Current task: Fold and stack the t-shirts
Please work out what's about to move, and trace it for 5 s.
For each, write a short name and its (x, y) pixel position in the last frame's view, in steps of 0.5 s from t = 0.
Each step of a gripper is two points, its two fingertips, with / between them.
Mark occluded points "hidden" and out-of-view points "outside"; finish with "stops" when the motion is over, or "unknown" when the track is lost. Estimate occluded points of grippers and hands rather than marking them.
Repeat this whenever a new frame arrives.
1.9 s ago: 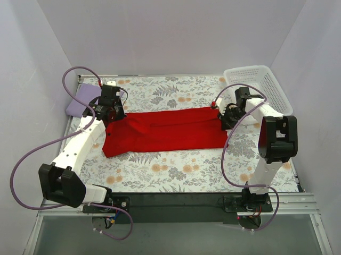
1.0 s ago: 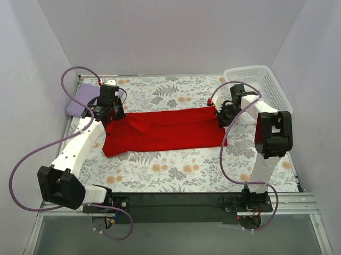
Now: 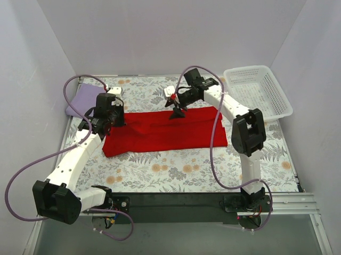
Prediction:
robot's left gripper: (122, 118)/(124, 118) (124, 124)/(125, 125) (125, 124)/(126, 124) (124, 123)/(125, 123) (125, 117)/(126, 117) (107, 129)/(120, 122) (113, 142)/(123, 138) (107, 140)/(117, 136) (111, 141)/(117, 139) (112, 142)/(117, 140) (114, 142)/(115, 142)
robot's right gripper: (169, 119)/(165, 108) (147, 127)/(142, 115) (139, 129)/(135, 120) (142, 127)/(142, 127) (146, 122)/(146, 122) (148, 121)/(148, 121) stops

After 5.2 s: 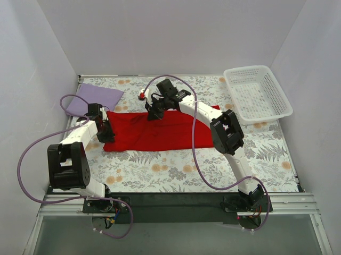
robot's left gripper: (113, 141)/(114, 141) (108, 135)/(109, 134) (109, 135)/(110, 134) (106, 127)/(112, 124) (126, 124)/(132, 122) (127, 132)/(132, 131) (124, 132)/(130, 130) (121, 133)/(127, 131) stops
robot's right gripper: (148, 119)/(148, 119) (149, 116)/(149, 116) (148, 113)/(148, 113) (151, 114)/(157, 107) (155, 114)/(159, 108) (153, 120)/(156, 116) (153, 118)/(153, 118) (151, 120)/(151, 120) (151, 119)/(153, 116) (153, 118)/(155, 115) (152, 119)/(153, 117)

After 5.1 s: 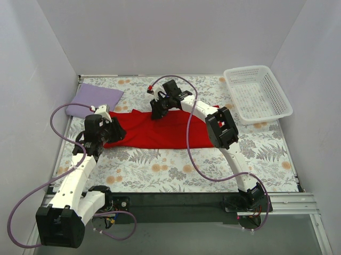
robot's right gripper: (152, 119)/(153, 117) (152, 119)/(155, 115) (152, 120)/(154, 117) (153, 119)/(153, 119) (145, 121)/(145, 121) (134, 139)/(135, 137) (139, 127)/(140, 121) (141, 134)/(141, 129) (139, 133)/(139, 130) (141, 128)/(141, 128) (147, 121)/(147, 121)

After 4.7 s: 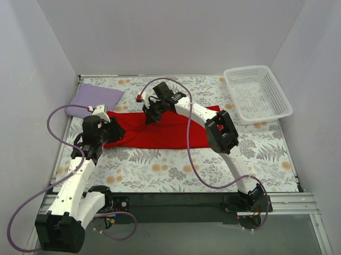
robot's left gripper: (118, 132)/(125, 130) (118, 132)/(125, 130) (118, 132)/(125, 130) (112, 139)/(119, 135) (110, 138)/(117, 133) (110, 138)/(117, 134) (110, 138)/(117, 134) (109, 139)/(117, 134) (106, 146)/(114, 140) (105, 141)/(113, 136) (103, 138)/(111, 136)
robot's right gripper: (146, 123)/(146, 123) (147, 119)/(147, 119) (154, 117)/(157, 115) (149, 122)/(151, 116) (136, 122)/(136, 121) (137, 128)/(137, 128) (140, 122)/(140, 122) (146, 116)/(146, 116) (164, 117)/(165, 112) (201, 138)/(203, 133) (220, 145)/(223, 141)

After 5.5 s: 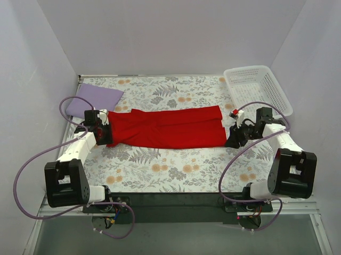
red t-shirt: (166, 129) (166, 129) (166, 129) (166, 129) (173, 132) (176, 135) stops
robot's left gripper: (109, 142)/(113, 142) (111, 143)/(112, 143) (111, 140)/(112, 140) (109, 140)/(110, 140) (106, 143)/(107, 143) (111, 154)/(112, 154) (111, 159)/(112, 159) (96, 138)/(111, 139) (106, 131)/(117, 128) (112, 132)/(119, 129) (116, 125)/(117, 125)
robot's right gripper: (224, 145)/(227, 142) (228, 144)/(232, 142) (224, 141)/(229, 139) (225, 140)/(225, 140) (236, 141)/(236, 141) (239, 144)/(239, 144) (239, 144)/(239, 144) (240, 146)/(243, 144) (239, 146)/(242, 143) (238, 145)/(241, 143) (240, 145)/(240, 145)

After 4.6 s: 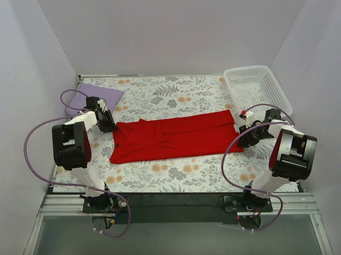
red t-shirt: (176, 137) (178, 134) (180, 127) (180, 127) (180, 127) (180, 127) (180, 127) (173, 132) (170, 134) (170, 134) (174, 131)
robot's left gripper: (114, 130)/(118, 129) (116, 120)/(117, 120) (127, 103)/(130, 102) (111, 86)/(122, 83) (106, 129)/(116, 120) (106, 144)/(113, 133) (93, 141)/(101, 130) (93, 142)/(100, 132) (92, 141)/(99, 131) (95, 139)/(102, 130) (97, 136)/(104, 128)
robot's right gripper: (238, 145)/(241, 143) (242, 145)/(242, 145) (244, 152)/(248, 149) (233, 149)/(237, 142) (166, 150)/(164, 139) (142, 135)/(143, 125) (143, 139)/(143, 132) (139, 143)/(139, 143) (137, 142)/(138, 132) (146, 119)/(151, 113) (146, 120)/(148, 118)

